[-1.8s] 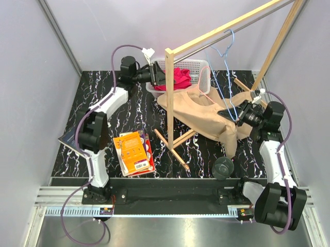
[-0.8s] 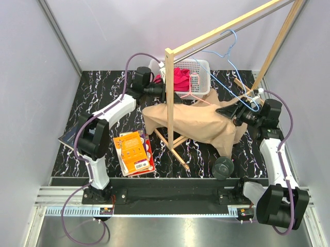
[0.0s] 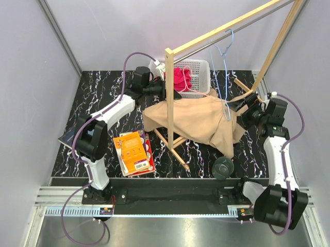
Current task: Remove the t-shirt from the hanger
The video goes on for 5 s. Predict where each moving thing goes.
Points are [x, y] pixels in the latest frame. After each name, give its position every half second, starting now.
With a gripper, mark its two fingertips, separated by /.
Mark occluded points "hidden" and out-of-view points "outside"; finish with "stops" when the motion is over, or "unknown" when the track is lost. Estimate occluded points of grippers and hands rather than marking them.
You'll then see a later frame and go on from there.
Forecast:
tan t-shirt: [199, 120] [202, 121] [206, 122] [206, 123] [205, 123] [204, 123] [203, 123] [204, 123] [205, 123] [202, 122] [195, 122]
pink wire hanger: [190, 96] [197, 99] [205, 102] [206, 103] [208, 105] stops
robot's left gripper: [181, 96]/[181, 96] [190, 93]/[190, 93] [202, 103]/[202, 103] [204, 105]/[204, 105] [206, 108]/[206, 108] [177, 87]/[182, 86] [155, 110]/[161, 110] [155, 114]/[162, 114] [165, 112]/[165, 112] [160, 100]/[160, 100] [135, 94]/[135, 94]
robot's right gripper: [227, 105]/[233, 117] [237, 91]/[245, 102] [217, 92]/[223, 96] [212, 89]/[217, 92] [211, 94]/[211, 95] [216, 96]/[216, 96] [217, 96]/[217, 96] [217, 97]/[217, 97] [218, 97]/[218, 97] [218, 96]/[218, 96] [222, 96]/[222, 96]

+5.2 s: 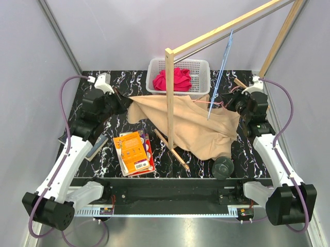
tan t-shirt: [192, 122] [191, 125] [195, 126] [197, 129] stops
pink wire hanger: [207, 107] [206, 104] [205, 107] [204, 109] [203, 107] [203, 110] [202, 109] [189, 98] [172, 92] [169, 83] [184, 86]
robot's left gripper: [131, 99]/[131, 99] [125, 106]/[125, 106] [141, 104]/[141, 104] [146, 100]/[154, 100] [170, 94]/[175, 93] [186, 99]/[190, 99] [186, 104]/[186, 104] [173, 98]/[173, 98] [147, 91]/[147, 91] [132, 82]/[132, 82] [155, 85]/[155, 85]
robot's right gripper: [223, 96]/[223, 96] [236, 99]/[236, 99] [230, 100]/[230, 100] [222, 99]/[222, 99] [219, 94]/[219, 94] [217, 95]/[217, 95] [217, 95]/[217, 95] [216, 94]/[225, 98] [217, 98]/[226, 103] [226, 95]/[234, 103] [221, 94]/[227, 102]

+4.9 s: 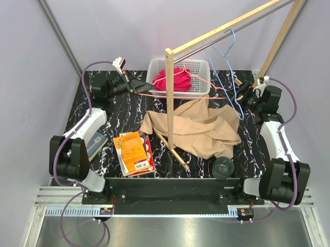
pink wire hanger: [183, 85] [190, 91] [197, 93] [216, 88] [234, 67] [249, 50] [252, 50] [255, 46] [256, 49] [257, 60] [249, 56]
robot's left gripper: [153, 85]/[153, 85] [162, 90]/[162, 90] [163, 97]/[165, 92] [148, 100]/[151, 95] [141, 104]/[145, 100] [142, 111]/[147, 109] [143, 112]/[148, 110] [143, 112]/[148, 111] [143, 112]/[148, 111] [144, 113]/[149, 112] [148, 115]/[153, 115]
robot's right gripper: [222, 94]/[228, 102] [224, 97]/[225, 98] [231, 96]/[231, 96] [242, 90]/[242, 90] [258, 70]/[258, 70] [276, 53]/[276, 53] [279, 48]/[279, 48] [283, 45]/[283, 45] [284, 48]/[284, 48] [279, 66]/[287, 68] [257, 95]/[275, 107]

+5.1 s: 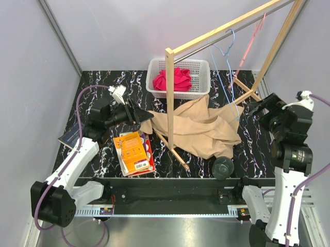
tan t-shirt: [197, 129] [197, 129] [197, 129] [195, 128] [189, 121] [187, 116] [192, 115] [194, 114] [183, 106] [171, 86] [167, 55]
pink wire hanger: [246, 54] [254, 59] [245, 45] [255, 58] [254, 59] [256, 58] [250, 58] [249, 58] [254, 58] [254, 57] [250, 56]
robot's left gripper: [148, 116]/[153, 115] [153, 119]/[159, 118] [154, 119]/[160, 118] [156, 118]/[162, 116] [167, 101]/[173, 99] [172, 99]/[178, 105] [183, 103]/[186, 112] [188, 107]/[188, 107] [174, 93]/[174, 93] [162, 64]/[162, 64] [162, 30]/[162, 30]
robot's right gripper: [251, 104]/[266, 116] [227, 118]/[237, 130] [205, 124]/[216, 133] [195, 129]/[199, 132] [191, 115]/[191, 115] [188, 102]/[188, 102] [187, 98]/[187, 98] [187, 97]/[187, 97] [196, 99]/[198, 107] [206, 108]/[208, 117] [209, 109]/[211, 118]

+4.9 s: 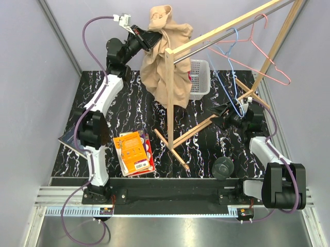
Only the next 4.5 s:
tan t-shirt: [166, 57] [173, 45] [182, 54] [182, 70] [179, 80] stops
blue wire hanger: [227, 74] [233, 70] [225, 75] [224, 72] [225, 73] [222, 71] [226, 73] [227, 73] [227, 71] [227, 69]
robot's left gripper: [161, 32]/[161, 32] [164, 16]/[164, 16] [178, 34]/[178, 34] [183, 58]/[183, 58] [162, 80]/[162, 80] [171, 78]/[171, 78] [156, 79]/[165, 74] [151, 72]/[161, 67] [148, 97]/[159, 95] [145, 130]/[153, 132]
robot's right gripper: [208, 109]/[211, 118] [209, 111]/[212, 120] [210, 112]/[213, 120] [210, 115]/[213, 125] [211, 116]/[213, 125] [211, 116]/[214, 126] [211, 117]/[214, 126] [212, 117]/[214, 126] [212, 122]/[215, 131] [217, 127]/[224, 136]

